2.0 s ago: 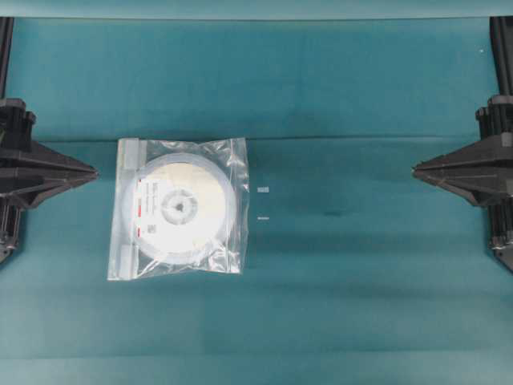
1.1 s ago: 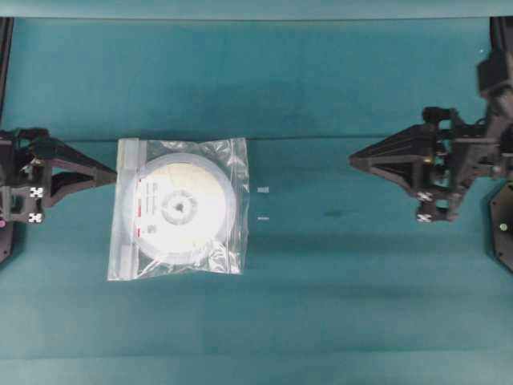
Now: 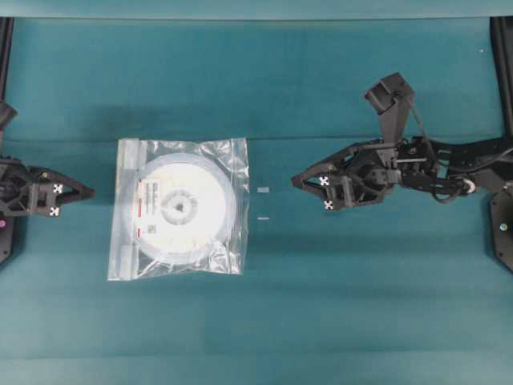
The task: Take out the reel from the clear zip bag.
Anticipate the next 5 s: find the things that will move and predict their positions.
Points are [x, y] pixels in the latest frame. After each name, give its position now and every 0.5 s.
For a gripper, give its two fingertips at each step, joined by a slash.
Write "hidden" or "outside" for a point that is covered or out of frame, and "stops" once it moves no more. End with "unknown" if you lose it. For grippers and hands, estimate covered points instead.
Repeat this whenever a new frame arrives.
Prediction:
robot's left gripper: [114, 196]/[114, 196] [122, 193]/[139, 203] [136, 194]/[153, 202] [139, 195]/[155, 202] [146, 194]/[161, 200] [153, 197]/[154, 197] stops
robot's right gripper: [291, 180]/[314, 165] [283, 182]/[307, 168] [281, 182]/[306, 168] [280, 183]/[304, 168] [279, 185]/[303, 170] [268, 197]/[293, 182] [236, 207]/[263, 191] [220, 206]/[248, 191] [213, 206]/[241, 192] [214, 205]/[236, 195] [224, 202]/[230, 199]

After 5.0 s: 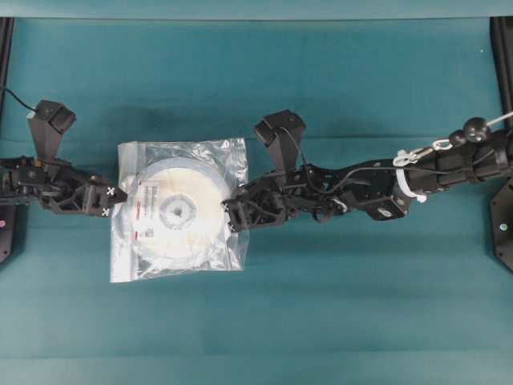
white component reel: [178, 213] [188, 213] [215, 212] [244, 211] [267, 214] [285, 216] [301, 216] [311, 215] [314, 215] stops
robot's right gripper: [224, 202]/[230, 199] [237, 201]/[242, 199] [262, 201]/[267, 199] [291, 203]/[296, 201] [315, 205]/[319, 203] [333, 207]/[338, 205] [353, 206]/[357, 204] [361, 202]/[364, 201] [364, 204]/[368, 202] stops

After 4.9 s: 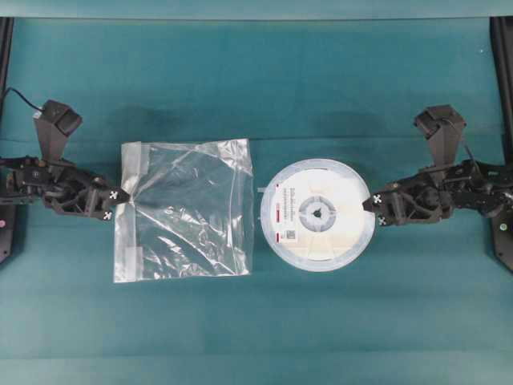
robot's left gripper: [153, 199]/[154, 200] [153, 199]/[154, 200] [153, 199]/[154, 200] [156, 197]/[157, 198] [144, 191]/[165, 206] [133, 188]/[148, 217] [115, 175]/[116, 220] [112, 168]/[110, 218] [96, 159]/[92, 210] stops
robot's right gripper: [368, 203]/[371, 202] [369, 201]/[372, 200] [356, 204]/[385, 196] [354, 203]/[384, 194] [353, 201]/[382, 191] [346, 201]/[368, 176] [356, 200]/[370, 162] [374, 212]/[378, 161] [398, 204]/[397, 145] stops

